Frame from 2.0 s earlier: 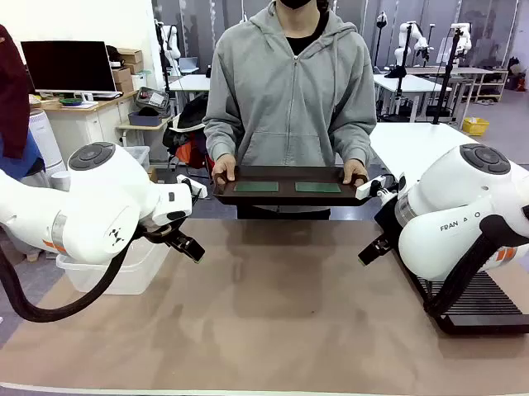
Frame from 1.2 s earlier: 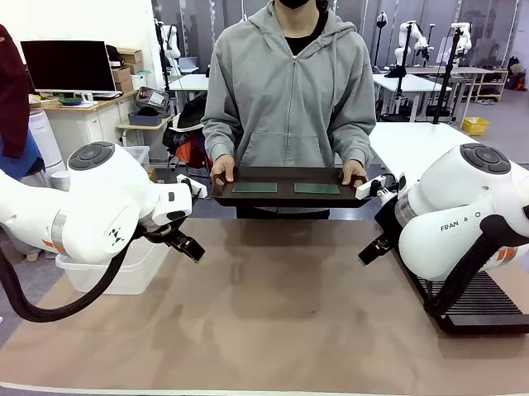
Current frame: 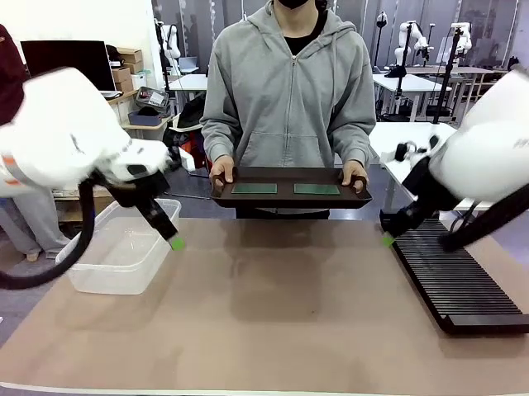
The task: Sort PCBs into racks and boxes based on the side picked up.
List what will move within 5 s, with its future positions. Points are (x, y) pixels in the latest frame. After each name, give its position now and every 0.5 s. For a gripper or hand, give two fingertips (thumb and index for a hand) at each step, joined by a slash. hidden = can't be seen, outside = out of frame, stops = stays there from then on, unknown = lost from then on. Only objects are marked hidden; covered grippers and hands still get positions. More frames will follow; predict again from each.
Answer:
robot's left gripper: (180, 249)/(166, 231) (147, 189)/(141, 176) (143, 180)/(136, 168) (135, 173)/(131, 161) (95, 130)/(95, 116) (75, 94)/(68, 84) (69, 84)/(61, 73) (65, 83)/(59, 73) (17, 57)/(28, 50) outside/(7, 28) outside/(5, 18)
robot's right gripper: (410, 228)/(385, 243) (447, 165)/(428, 171) (459, 155)/(440, 160) (468, 146)/(451, 150) outside/(523, 86) outside outside outside outside outside outside

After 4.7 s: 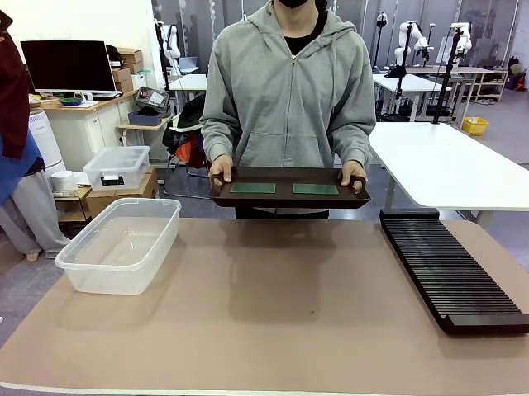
hand on the right: (344, 185)/(356, 189) (344, 185)/(356, 189) (344, 185)/(356, 189) (343, 184)/(356, 189) (343, 184)/(356, 188) (344, 184)/(357, 188) (345, 184)/(358, 189) (344, 183)/(357, 188) (338, 182)/(356, 188) (310, 175)/(348, 185) (307, 185)/(340, 194)
robot's left gripper: outside/(6, 24) outside/(1, 15) outside stops

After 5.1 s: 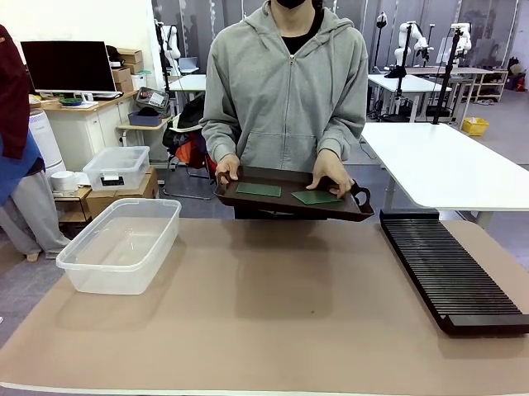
dark brown tray: (293, 193) (290, 189) (288, 190) (287, 189) (282, 185) (271, 182) (266, 181) (270, 182) (277, 187) stops
green circuit board: (317, 196) (314, 189) (319, 165) (334, 151) (352, 117) (349, 107) (344, 120) (347, 130) (355, 140) (357, 143) (361, 144)
green circuit board: (259, 190) (255, 187) (254, 188) (253, 187) (248, 183) (237, 181) (233, 181) (237, 183) (243, 187) stops
hand on the left: (235, 178)/(225, 183) (231, 178)/(220, 182) (231, 179)/(220, 183) (231, 178)/(220, 182) (226, 175)/(214, 179) (215, 173)/(203, 176) (210, 173)/(199, 177) (213, 175)/(202, 179) (219, 177)/(208, 182) stops
hand on the right: (308, 188)/(338, 196) (312, 185)/(334, 189) (327, 165)/(326, 170) (339, 150)/(326, 151) (355, 116)/(340, 121) (357, 104)/(343, 114) (353, 114)/(338, 120) (356, 124)/(337, 126) (363, 133)/(343, 139) (365, 135)/(344, 141) (368, 136)/(347, 142)

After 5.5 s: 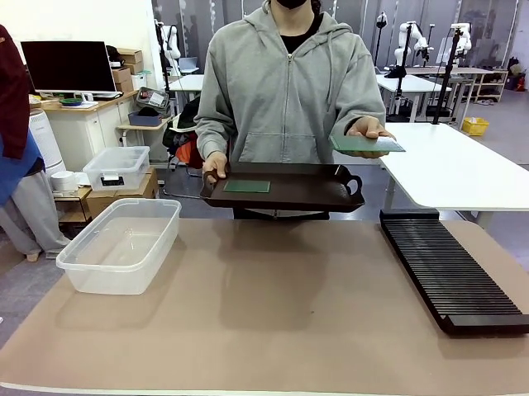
green circuit board: (366, 144) (366, 144) (367, 145) (368, 145) (369, 146) (370, 146) (372, 148) (373, 149) (375, 147) (376, 145) (378, 142)
robot's right gripper: outside outside outside (502, 119)/(504, 62) (461, 146)/(463, 95) (441, 153)/(447, 107) (433, 156)/(440, 108) (406, 163)/(411, 118) (395, 161)/(400, 116) (387, 141)/(388, 131) (387, 138)/(388, 132)

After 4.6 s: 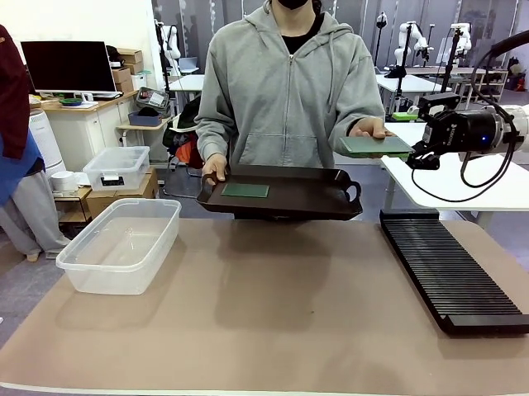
green circuit board: (376, 144) (378, 142) (381, 139) (381, 139) (381, 139) (391, 137) (402, 135) (414, 132) (433, 136) (439, 139) (444, 147)
hand on the right: (379, 137)/(360, 144) (381, 134)/(360, 141) (382, 131)/(361, 138) (383, 130)/(361, 138) (389, 109)/(366, 140) (376, 125)/(361, 154) (358, 150)/(353, 169) (340, 176)/(345, 185) (340, 181)/(346, 188) stops
robot's right gripper: (387, 141)/(390, 129) (386, 142)/(389, 129) (388, 137)/(388, 136) (388, 138)/(389, 137) (388, 138)/(389, 137) (388, 138)/(389, 137) (388, 138)/(389, 137) (413, 130)/(413, 129) (439, 137)/(440, 137) (444, 136)/(444, 136) (451, 152)/(451, 152)

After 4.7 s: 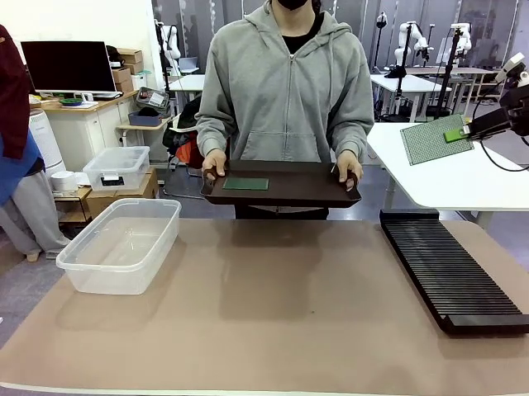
green circuit board: (437, 139) (449, 151) (461, 164) (463, 174) (448, 187) (438, 197) (434, 205) (427, 210) (422, 215) stops
robot's right gripper: (445, 139)/(445, 138) (458, 164)/(459, 164) (477, 170)/(477, 170) (474, 171)/(474, 171) (452, 186)/(452, 186) (444, 198)/(445, 199) (441, 203)/(441, 204) (434, 209)/(434, 209) (429, 213)/(430, 214) (429, 216)/(429, 217) (428, 217)/(429, 218)

